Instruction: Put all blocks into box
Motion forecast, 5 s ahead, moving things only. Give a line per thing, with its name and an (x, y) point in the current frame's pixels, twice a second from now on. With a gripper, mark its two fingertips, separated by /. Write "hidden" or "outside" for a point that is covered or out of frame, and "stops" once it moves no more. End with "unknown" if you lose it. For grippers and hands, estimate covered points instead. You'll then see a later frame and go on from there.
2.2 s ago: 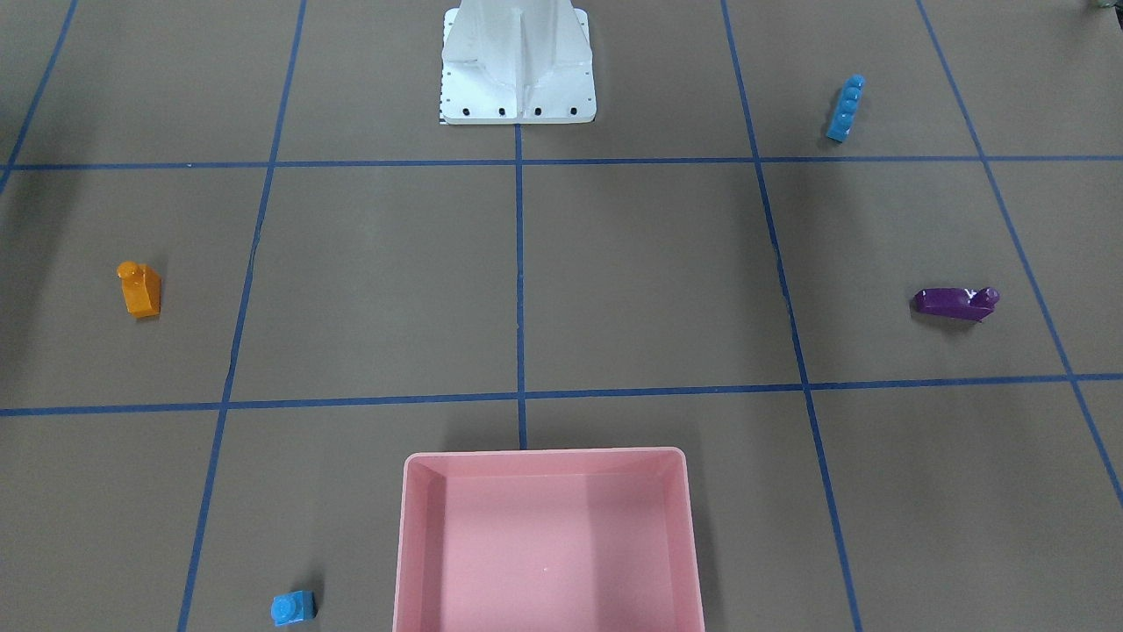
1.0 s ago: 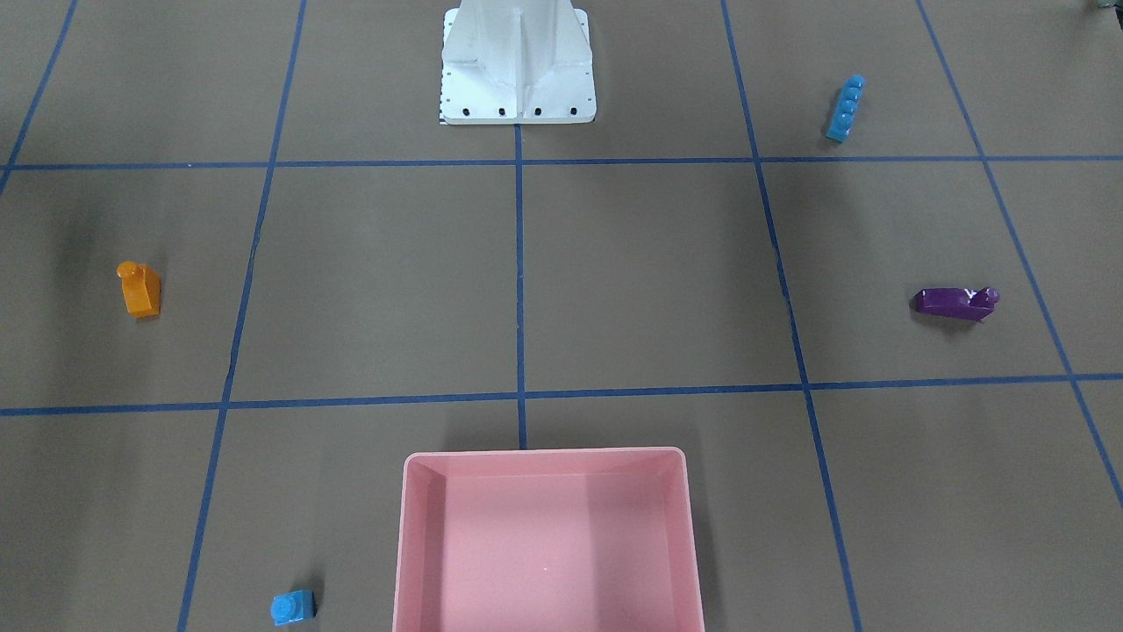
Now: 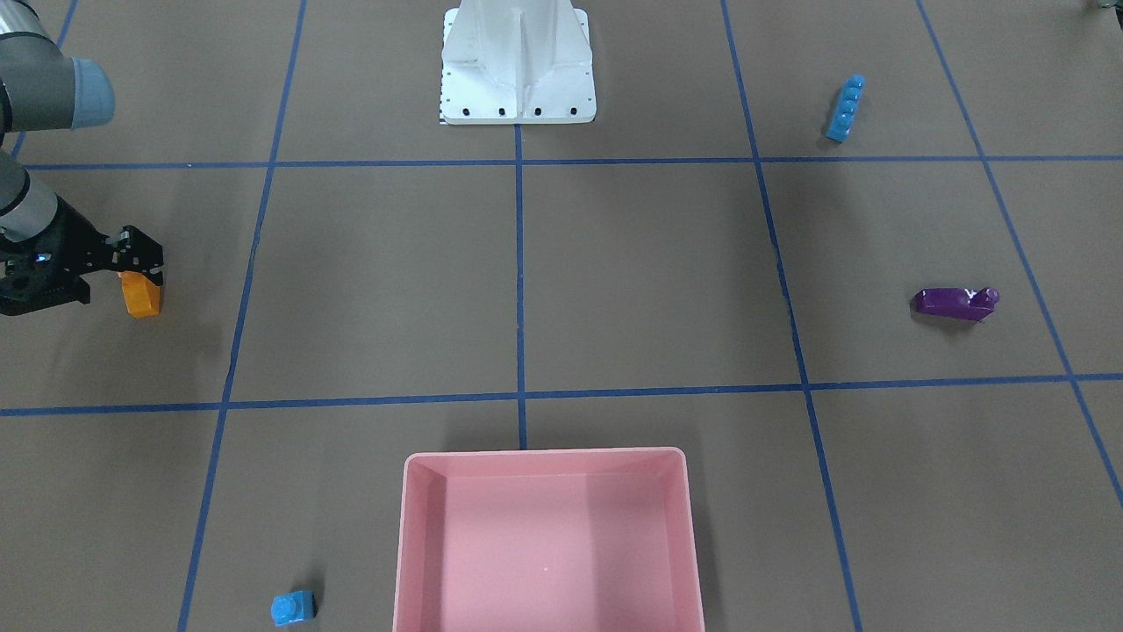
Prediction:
orange block: (139, 290) (139, 290) (139, 290) (135, 289) (126, 289) (108, 294) (141, 305) (189, 319) (253, 347) (320, 377) (363, 392)
robot's left gripper: outside outside outside outside outside outside/(1064, 233) (1090, 268)/(1024, 239) (1085, 269)/(1018, 249) (1039, 287)/(979, 249) (994, 295)/(946, 251) (995, 312)/(954, 264)
robot's right gripper: (161, 282)/(94, 299) (178, 274)/(114, 291) (169, 279)/(119, 291) (163, 283)/(131, 291) (134, 277)/(110, 284) (114, 282)/(90, 289) (142, 301)/(117, 307) (201, 310)/(177, 314) (273, 327)/(246, 328) (341, 366)/(311, 364) (405, 390)/(373, 386)

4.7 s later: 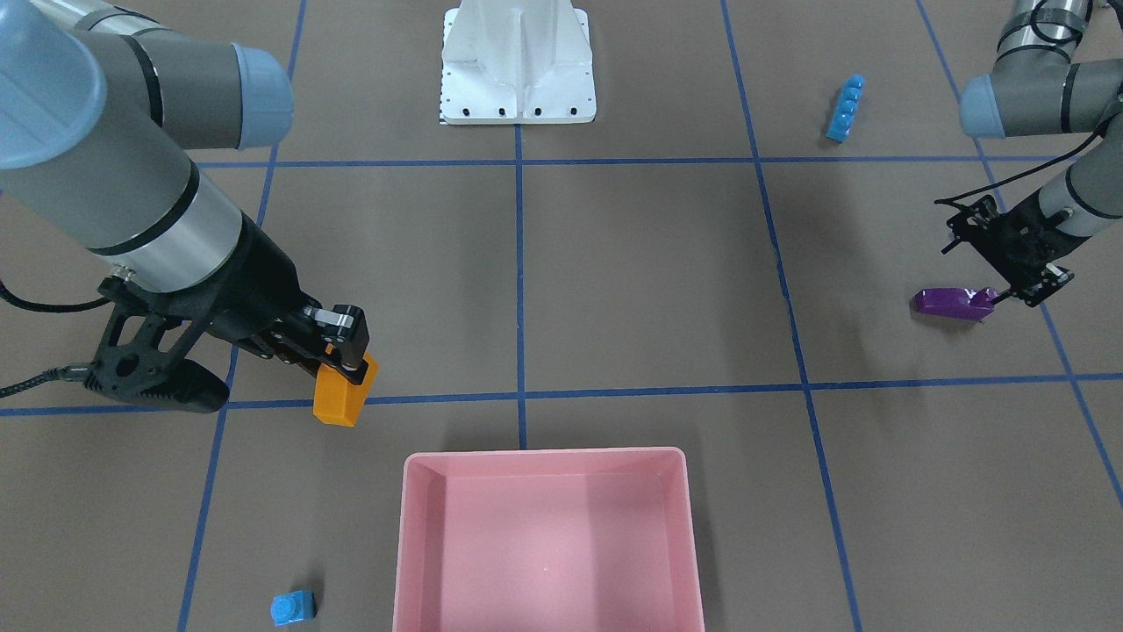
orange block: (344, 388) (374, 395) (404, 402) (428, 406) (435, 403) (441, 400) (447, 409) (468, 448) (488, 486) (508, 518) (520, 516)
purple block: (955, 304) (955, 304) (955, 304) (955, 304) (956, 305) (957, 307) (954, 314) (937, 320) (920, 325) (887, 344) (790, 419)
robot's left gripper: (993, 300)/(948, 254) (996, 315)/(956, 268) (995, 325)/(956, 277) (995, 331)/(957, 284) (995, 330)/(957, 284) (981, 322)/(959, 295) (971, 311)/(955, 294) (942, 296)/(924, 279) (917, 312)/(897, 294) (912, 325)/(889, 307) (851, 359)/(823, 343)
robot's right gripper: (362, 376)/(332, 373) (421, 395)/(389, 390) (437, 396)/(405, 391) (447, 393)/(414, 388) (455, 389)/(423, 384) (456, 389)/(424, 384) (461, 389)/(428, 385) (476, 463)/(443, 458) (488, 492)/(459, 489) (518, 505)/(479, 503) (478, 529)/(386, 523)

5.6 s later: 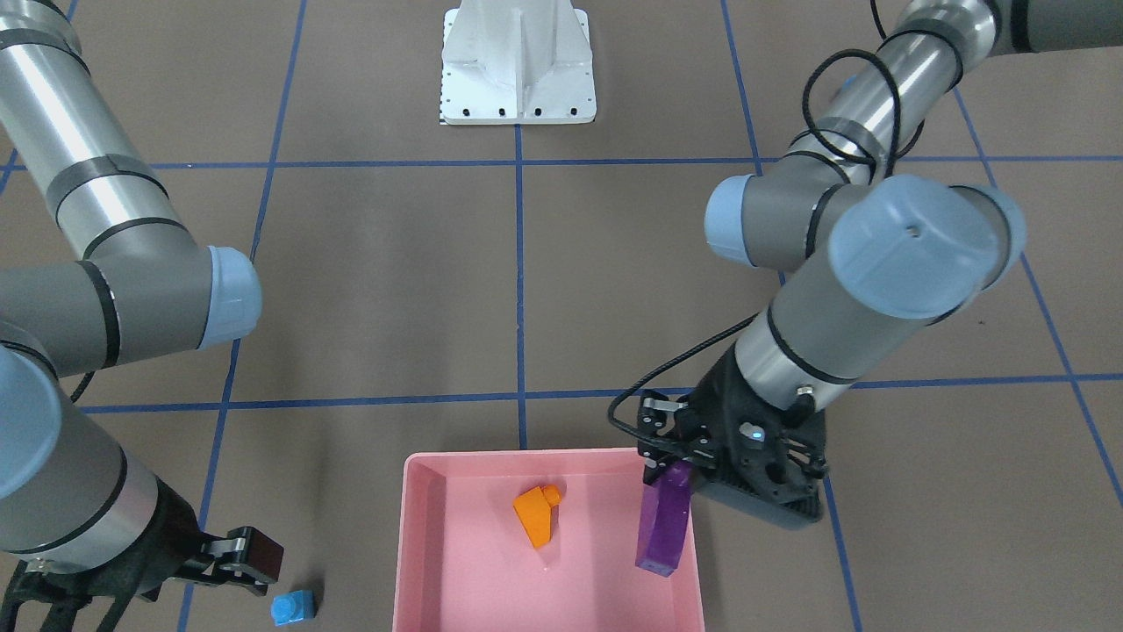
purple block: (665, 516) (650, 545) (635, 573) (620, 601) stops
small blue block: (293, 607) (293, 607) (293, 607) (293, 607) (291, 609) (279, 620) (270, 628) hidden hidden hidden hidden
robot's left gripper: (685, 487)/(654, 475) (605, 522)/(576, 512) (578, 513)/(548, 504) (583, 510)/(516, 491) (582, 507)/(504, 485) (576, 502)/(495, 478) (663, 460)/(581, 436) (836, 368)/(764, 341) (915, 271)/(850, 246) (946, 215)/(884, 193) (951, 161)/(891, 143)
robot's right gripper: (266, 583)/(166, 589) (264, 582)/(176, 594) (295, 579)/(214, 595) (324, 584)/(245, 602) (322, 601)/(248, 616) (304, 613)/(273, 619) outside (346, 619)/(309, 626) (478, 557)/(443, 564) (531, 539)/(457, 550) (534, 527)/(440, 533)

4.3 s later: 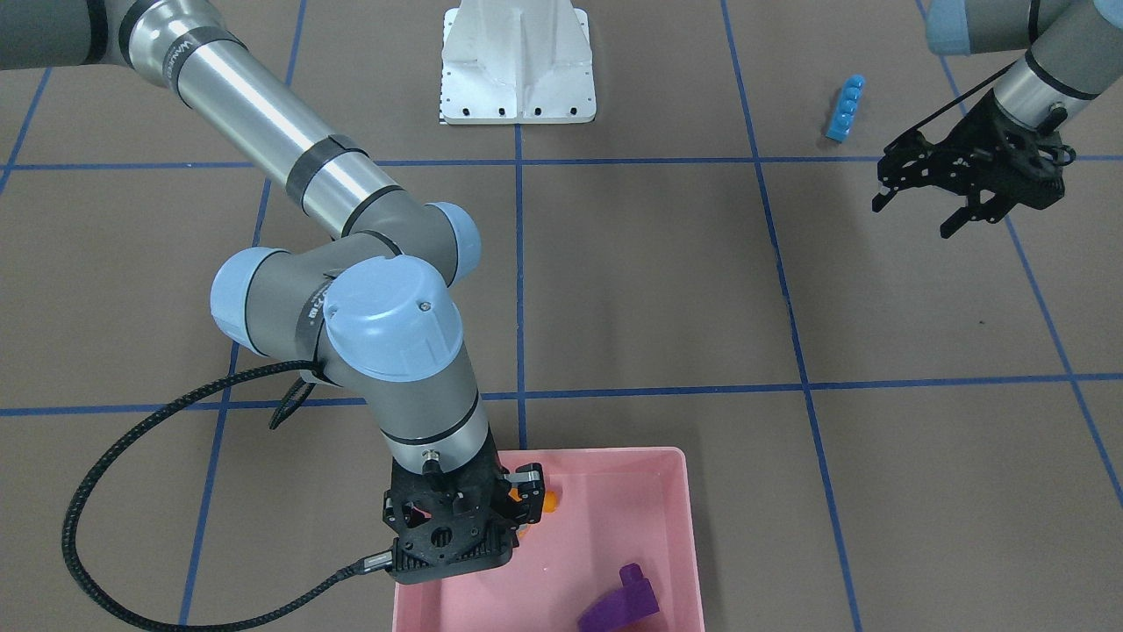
long blue block: (846, 109) (846, 109) (846, 109) (846, 109) (846, 109) (846, 109) (846, 109) (839, 101) (831, 106) (824, 145) (815, 186)
robot's left gripper: (938, 236)/(875, 211) (951, 188)/(890, 170) (935, 138)/(878, 120) (900, 122)/(847, 105) (881, 129)/(832, 111) (873, 125)/(826, 106) (866, 121)/(824, 103) (849, 116)/(833, 109) (831, 96)/(813, 89) (831, 112)/(813, 103) (824, 198)/(805, 188)
robot's right gripper: (506, 543)/(462, 551) (545, 540)/(455, 549) (484, 480)/(386, 483) (316, 406)/(215, 416) (222, 382)/(123, 399) (204, 380)/(104, 399) (204, 380)/(104, 398) (202, 381)/(103, 399) (180, 378)/(82, 395) (118, 364)/(23, 380) (69, 323)/outside

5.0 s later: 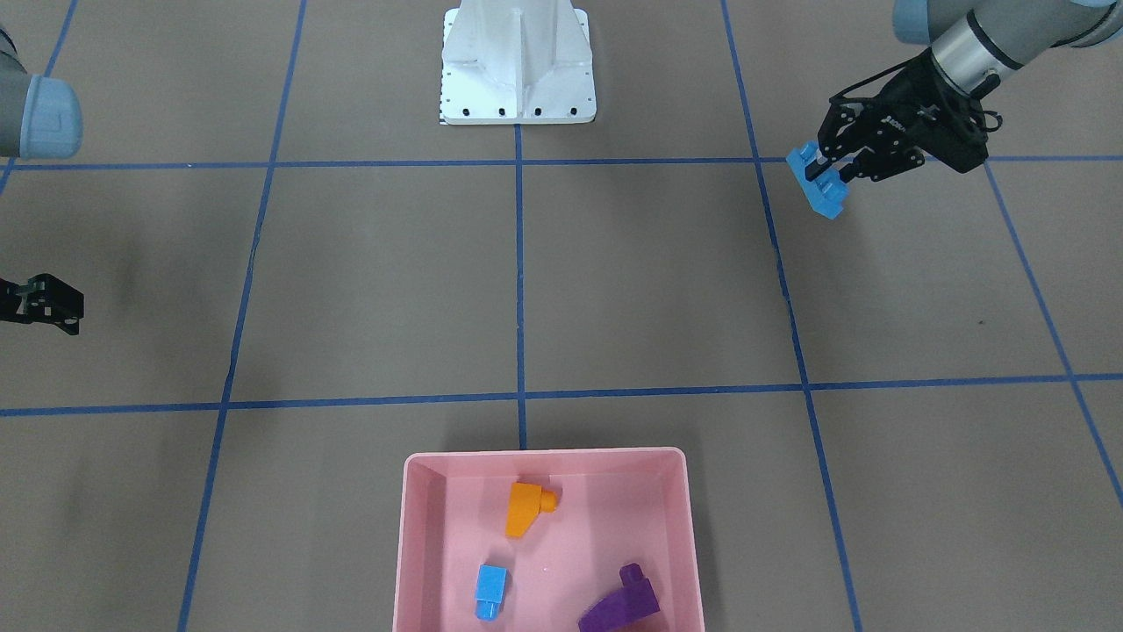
long blue block: (818, 181) (781, 236) (744, 290) (704, 336) (664, 382) (636, 397) (626, 395) (626, 396) (626, 397) (626, 398) (601, 416)
robot's left gripper: (825, 191)/(806, 181) (793, 255)/(772, 244) (756, 299)/(734, 289) (729, 323)/(705, 313) (682, 400)/(654, 393) (650, 404)/(621, 397) (643, 402)/(615, 395) (643, 403)/(613, 394) (643, 404)/(613, 395) (644, 405)/(614, 396) (632, 403)/(601, 392)
robot's right gripper: (73, 327)/outside outside outside outside outside outside outside outside outside outside outside

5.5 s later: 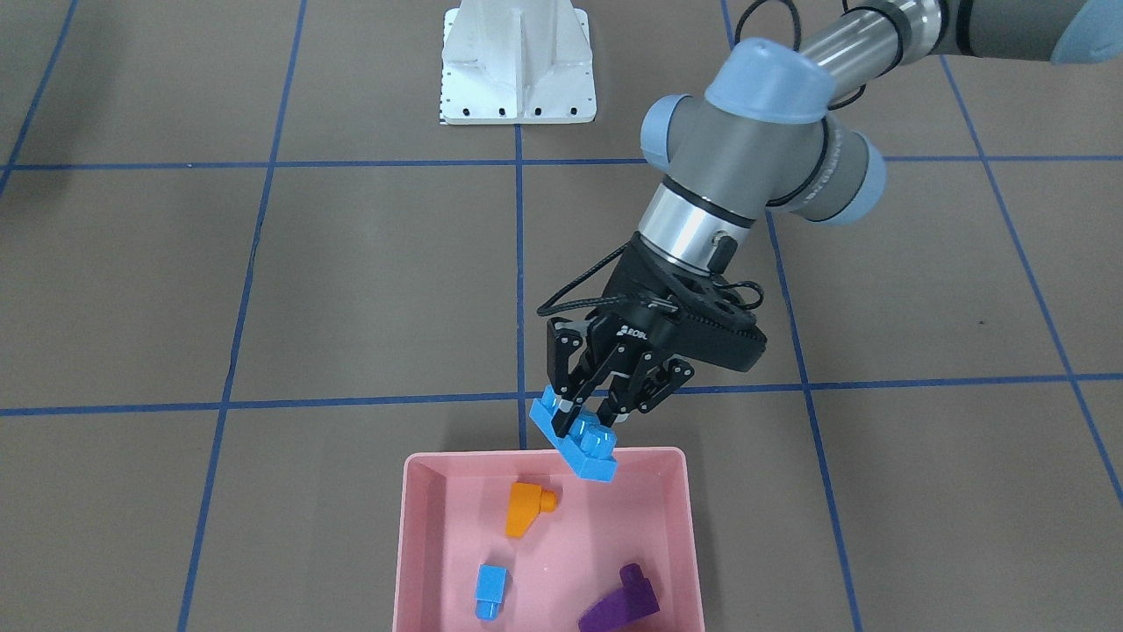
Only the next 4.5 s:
long blue block: (574, 435) (547, 515) (545, 561) (536, 584) stops
green block: hidden hidden hidden hidden (154, 334) hidden hidden hidden hidden (593, 504)
robot's left gripper: (593, 439)/(563, 433) (558, 510)/(526, 510) (598, 542)/(548, 549) (650, 519)/(567, 537) (762, 470)/(679, 494) (900, 455)/(816, 474) (970, 425)/(887, 436) (1032, 351)/(950, 355) (1062, 292)/(982, 294) (1074, 257)/(995, 257)
robot's right gripper: outside outside outside outside (67, 298)/(27, 305) (306, 429)/(268, 438) (450, 514)/(415, 523) (513, 522)/(479, 531) (535, 515)/(453, 534) (368, 507)/(259, 531)

